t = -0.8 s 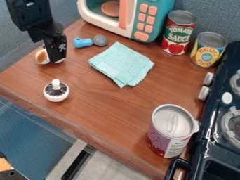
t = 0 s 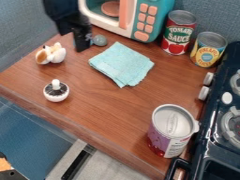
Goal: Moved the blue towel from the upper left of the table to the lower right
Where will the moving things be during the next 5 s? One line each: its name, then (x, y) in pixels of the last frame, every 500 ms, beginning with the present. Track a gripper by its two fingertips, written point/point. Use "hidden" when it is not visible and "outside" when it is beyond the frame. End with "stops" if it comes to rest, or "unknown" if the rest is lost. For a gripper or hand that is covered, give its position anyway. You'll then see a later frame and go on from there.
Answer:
light blue towel: (121, 64) (121, 64) (121, 64) (123, 66) (120, 77) (115, 100) (113, 114) (121, 111) (142, 99) (153, 95) (154, 95)
black robot gripper: (80, 51)/(73, 38) (101, 56)/(90, 43) (123, 61)/(107, 47) (126, 68)/(110, 55) (123, 79)/(107, 66) (118, 102)/(101, 85) (117, 116)/(100, 97) (125, 113)/(109, 95) (145, 102)/(129, 84) (157, 92)/(141, 73) (161, 76)/(143, 58)

